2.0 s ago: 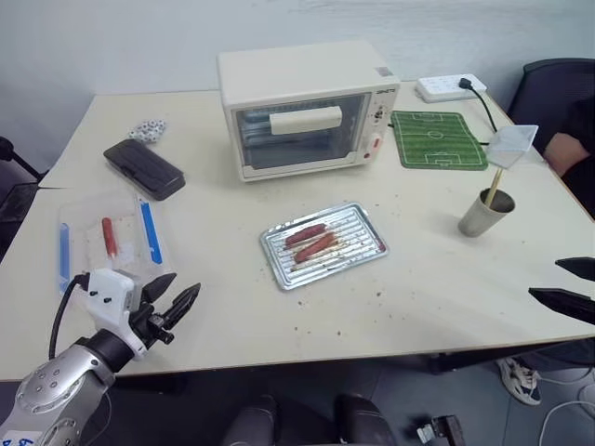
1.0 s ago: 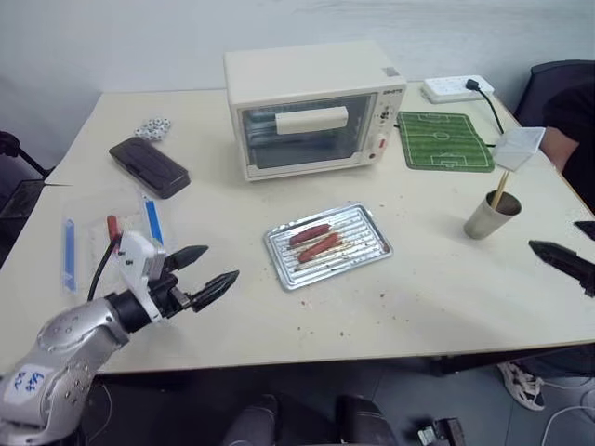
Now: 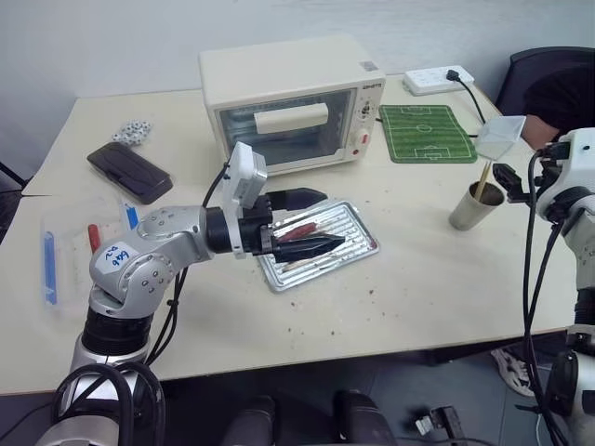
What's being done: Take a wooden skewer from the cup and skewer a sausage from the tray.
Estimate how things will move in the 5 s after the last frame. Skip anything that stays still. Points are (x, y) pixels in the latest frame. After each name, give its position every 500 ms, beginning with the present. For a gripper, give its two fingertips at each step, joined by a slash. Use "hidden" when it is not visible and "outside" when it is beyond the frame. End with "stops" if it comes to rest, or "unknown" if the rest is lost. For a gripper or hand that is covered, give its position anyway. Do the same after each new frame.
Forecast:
left gripper: (328, 196)/(346, 240) (328, 191)/(347, 235) (328, 188)/(347, 232) (328, 185)/(348, 230) (328, 185)/(348, 230) (330, 183)/(349, 229) (328, 180)/(348, 225) stops
right gripper: (493, 165)/(537, 162) (486, 161)/(528, 159) (489, 160)/(528, 158) (489, 160)/(526, 158) (482, 164)/(502, 164) (486, 167)/(496, 166) (485, 176)/(492, 174) (482, 160)/(492, 158) (482, 164)/(491, 162) (482, 157)/(492, 155) (477, 167)/(487, 165)

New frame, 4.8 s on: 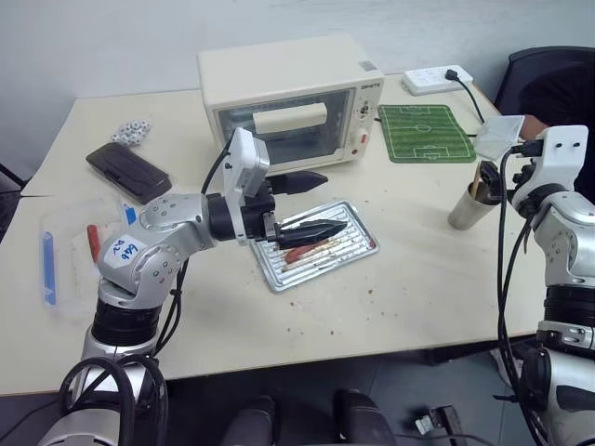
wooden skewer: (474, 190) (473, 190) (478, 189) (486, 181) (509, 149) (472, 116) (373, 131) (361, 139) (352, 147) (355, 142) (358, 143)
metal cup: (475, 205) (475, 205) (475, 203) (481, 202) (486, 201) (488, 199) (485, 196) (479, 194) stops
left gripper: (329, 178)/(349, 223) (329, 178)/(349, 223) (328, 177)/(348, 222) (327, 175)/(347, 220) (331, 171)/(351, 218) (323, 161)/(348, 204) (300, 146)/(334, 181) (311, 137)/(348, 170) (329, 125)/(366, 158) (331, 139)/(357, 159) (335, 143)/(355, 158)
right gripper: (481, 163)/(490, 161) (472, 174)/(483, 172) (480, 171)/(486, 169) (487, 166)/(493, 164) (513, 131)/(518, 129) (481, 95)/(484, 92) (387, 115)/(389, 110) (380, 119)/(382, 115) (370, 125)/(372, 121) (375, 120)/(377, 115) (377, 123)/(379, 118)

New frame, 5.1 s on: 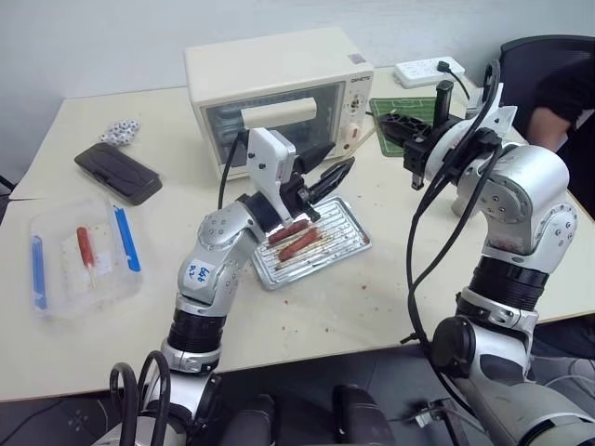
wooden skewer: (359, 143) (356, 145) (349, 147) (350, 145) (313, 139) (277, 134) (237, 164) (216, 206) (204, 222) stops
left gripper: (336, 143)/(355, 158) (343, 150)/(348, 154) (335, 146)/(358, 163) (341, 145)/(345, 150) (306, 141)/(309, 145) (271, 137)/(273, 140) (233, 162)/(236, 167) (208, 204)/(211, 209) (197, 220)/(199, 225) (198, 216)/(201, 222) (203, 218)/(205, 223)
right gripper: (377, 124)/(379, 119) (375, 127)/(377, 123) (367, 125)/(369, 121) (368, 124)/(370, 118) (375, 127)/(378, 120) (382, 130)/(386, 123) (352, 182)/(355, 168) (318, 226)/(313, 202) (302, 259)/(298, 225) (298, 260)/(297, 234) (298, 256)/(297, 241)

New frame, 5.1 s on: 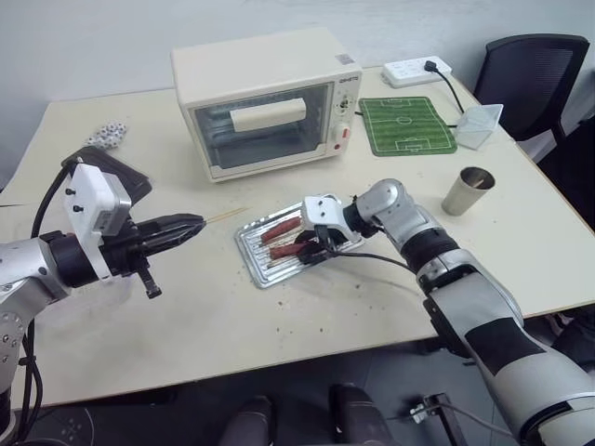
wooden skewer: (207, 221) (223, 223) (271, 239) (291, 248) (295, 255) (299, 259) (300, 259) (313, 260) (318, 257) (291, 250) (246, 237)
red sausage: (291, 249) (314, 237) (359, 266) (372, 276) (373, 275) (373, 277) (373, 273) (365, 269) (345, 261) (318, 250) (269, 231)
metal cup: (469, 190) (474, 193) (477, 194) (481, 197) stops
left gripper: (204, 218)/(206, 224) (221, 218)/(223, 224) (258, 233)/(259, 239) (275, 241)/(275, 247) (278, 248)/(278, 253) (283, 252)/(282, 257) (283, 252)/(282, 257) (295, 251)/(294, 258) (300, 249)/(300, 255) (275, 245)/(276, 251) (231, 235)/(234, 239)
right gripper: (298, 255)/(297, 242) (323, 241)/(322, 232) (374, 274)/(376, 258) (388, 285)/(390, 267) (389, 284)/(391, 267) (388, 285)/(390, 269) (388, 282)/(392, 265) (381, 278)/(384, 262) (374, 269)/(374, 251) (376, 252)/(372, 231) (377, 239)/(369, 214)

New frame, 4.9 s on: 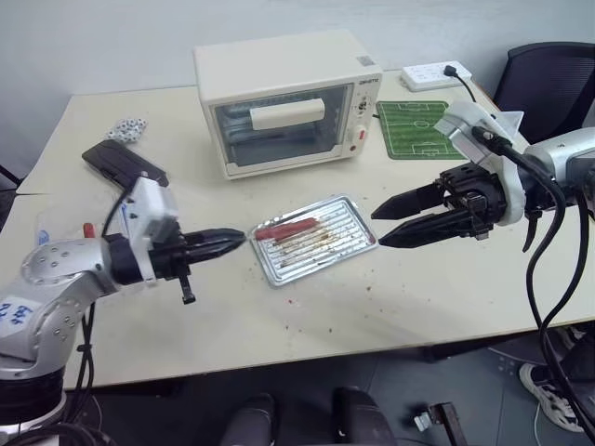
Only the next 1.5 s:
wooden skewer: (258, 235) (199, 243) (141, 251) (93, 259)
red sausage: (283, 230) (217, 233) (151, 236) (98, 238)
left gripper: (244, 234)/(245, 239) (179, 240)/(190, 241) (114, 245)/(135, 243) (48, 249)/(77, 244)
right gripper: (378, 242)/(370, 216) (369, 230)/(364, 202) (360, 218)/(358, 188) (355, 208)/(356, 177)

